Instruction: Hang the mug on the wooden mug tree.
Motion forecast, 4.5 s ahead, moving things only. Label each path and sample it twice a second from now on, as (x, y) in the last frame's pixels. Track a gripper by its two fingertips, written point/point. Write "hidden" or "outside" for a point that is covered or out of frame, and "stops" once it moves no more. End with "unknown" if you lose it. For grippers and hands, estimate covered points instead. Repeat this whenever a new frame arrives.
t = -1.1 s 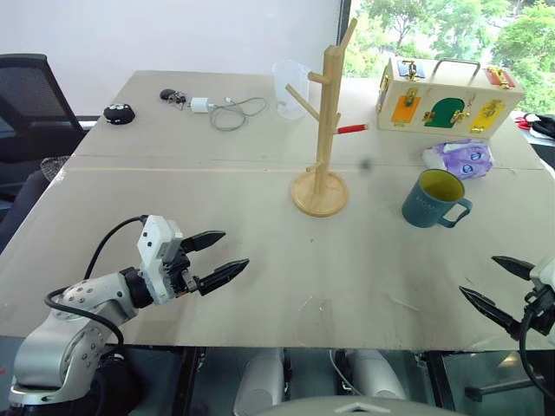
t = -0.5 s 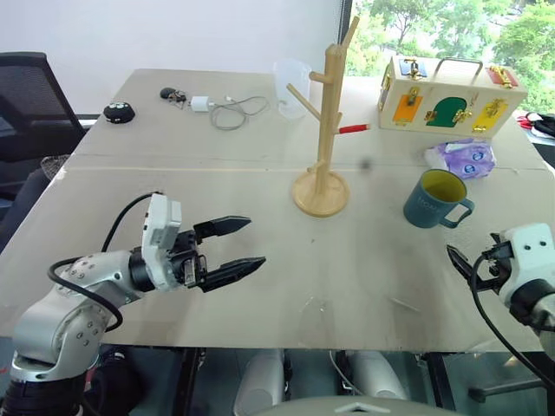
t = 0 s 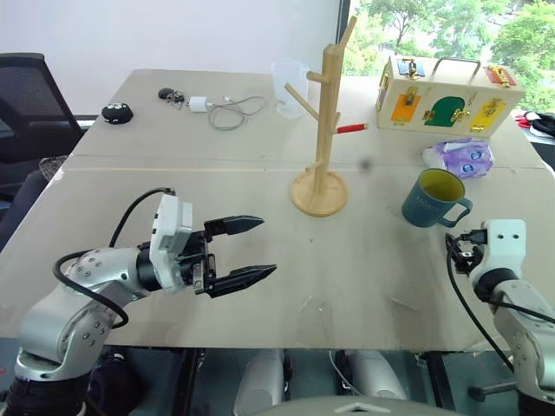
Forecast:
teal mug with yellow interior: (435, 198) (433, 197) (430, 195) (426, 197) (421, 199) (417, 201) (418, 198) (387, 166) (372, 168) (351, 158)
left gripper: (264, 220)/(277, 266) (266, 228)/(277, 276) (267, 236)/(278, 287) (265, 234)/(277, 284) (263, 230)/(277, 280) (262, 227)/(277, 276) (263, 224)/(279, 273) (231, 216)/(249, 260) (230, 213)/(248, 258) (226, 214)/(247, 258)
right gripper: (483, 231)/(447, 233) (475, 218)/(441, 223) (468, 207)/(438, 214) (460, 206)/(437, 212) (453, 203)/(437, 209) (446, 199)/(437, 205) (445, 196)/(437, 200) (418, 160)/(414, 166) (400, 149)/(397, 155) (376, 136)/(374, 142)

